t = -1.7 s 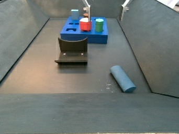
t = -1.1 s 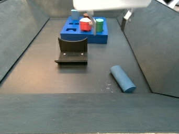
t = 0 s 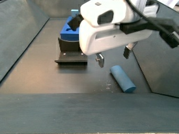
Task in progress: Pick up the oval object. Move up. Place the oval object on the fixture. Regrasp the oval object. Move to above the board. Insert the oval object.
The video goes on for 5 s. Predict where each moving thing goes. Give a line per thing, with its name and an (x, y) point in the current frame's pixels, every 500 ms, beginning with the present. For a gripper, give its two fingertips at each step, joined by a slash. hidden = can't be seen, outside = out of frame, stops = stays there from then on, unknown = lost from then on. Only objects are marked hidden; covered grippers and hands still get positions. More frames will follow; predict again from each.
light blue oval peg: (123, 79) (123, 79) (123, 79) (124, 78) (124, 78) (124, 76) (126, 70) (128, 64) (131, 58) (134, 50) (139, 40)
gripper: (103, 65)/(124, 58) (105, 73)/(124, 66) (110, 78)/(128, 71) (115, 76)/(123, 73) (115, 76)/(123, 73) (113, 76)/(121, 73) (116, 68)/(124, 65) (116, 63)/(125, 60) (117, 57)/(127, 54) (119, 49)/(129, 46) (123, 37)/(133, 35)

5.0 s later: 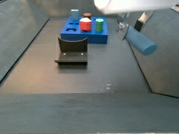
light blue oval peg: (139, 40) (119, 29) (99, 18) (86, 15) (78, 15) (73, 16) (72, 17) (73, 27) (72, 40) (72, 48) (72, 48)
gripper: (123, 37)/(133, 35) (107, 23)/(119, 23) (91, 16)/(103, 17) (81, 13)/(92, 15) (74, 13)/(85, 15) (67, 13)/(78, 13) (67, 12)/(77, 12) (68, 24)/(78, 24) (68, 40)/(77, 39) (68, 45)/(77, 44) (61, 38)/(81, 38)

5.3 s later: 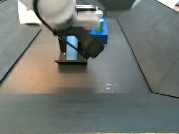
gripper: (59, 30)/(81, 30) (57, 19)/(80, 18) (59, 2)/(82, 1) (58, 5)/(82, 3) (58, 6)/(82, 3) (58, 6)/(82, 3) (58, 4)/(83, 3) (58, 4)/(83, 2) (62, 23)/(85, 21) (64, 38)/(85, 36) (63, 46)/(83, 44)

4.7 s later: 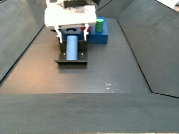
light blue oval peg: (72, 48) (72, 47) (73, 46) (69, 30) (65, 11) hidden hidden hidden hidden hidden (93, 0)
gripper: (64, 43)/(84, 41) (63, 46)/(83, 44) (68, 43)/(78, 42) (65, 27)/(75, 27) (60, 8)/(71, 8) outside outside outside outside outside outside

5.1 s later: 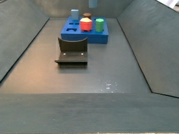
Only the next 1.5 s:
light blue oval peg: (93, 0) (87, 7) (88, 10) (89, 17)
gripper: outside (84, 4)/(90, 4) (85, 8)/(91, 9) (86, 15)/(92, 16)

